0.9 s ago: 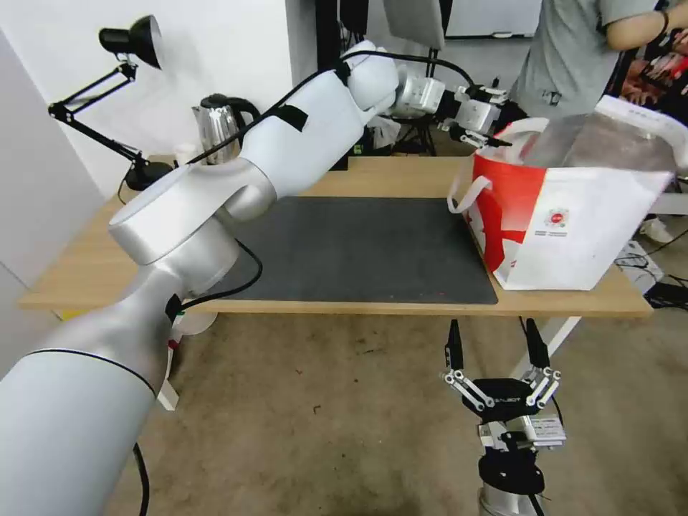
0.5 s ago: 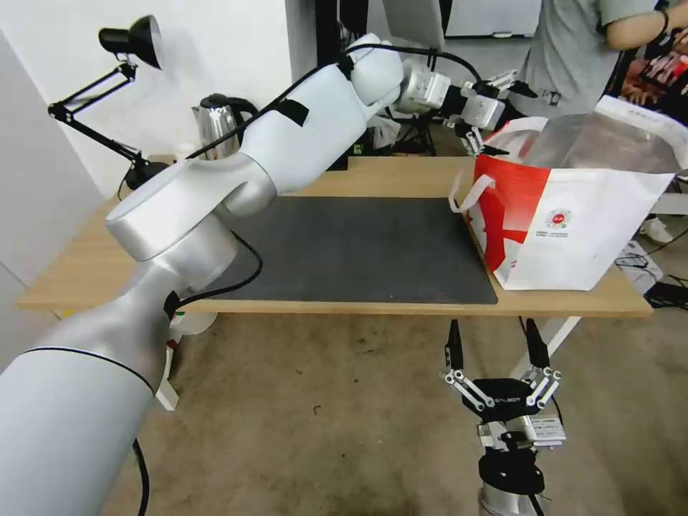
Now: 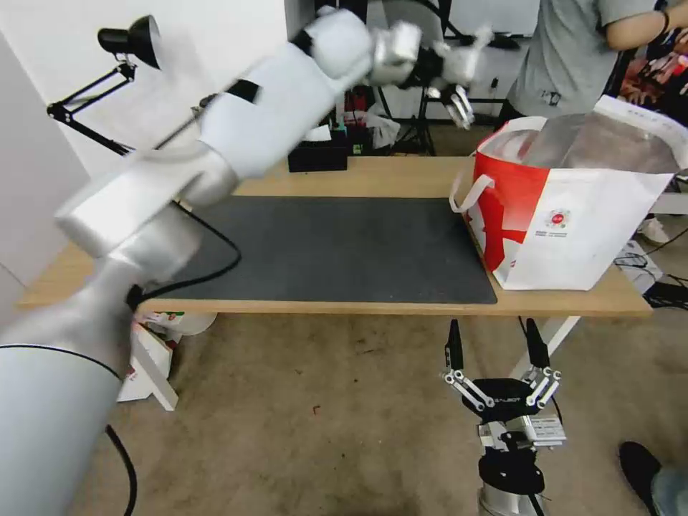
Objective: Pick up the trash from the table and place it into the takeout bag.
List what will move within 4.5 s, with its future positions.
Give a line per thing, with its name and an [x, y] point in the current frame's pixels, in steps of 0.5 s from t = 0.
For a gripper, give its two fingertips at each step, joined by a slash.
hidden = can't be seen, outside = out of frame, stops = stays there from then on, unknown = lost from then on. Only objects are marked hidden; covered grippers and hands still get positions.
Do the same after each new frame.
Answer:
left gripper: [520, 45]/[498, 120] [371, 0]/[399, 45] [247, 0]/[292, 61] [159, 14]/[218, 76] [114, 79]/[183, 116] [55, 189]/[129, 198] [49, 247]/[129, 252] [68, 276]/[144, 282] [86, 306]/[159, 312] [101, 329]/[171, 336]

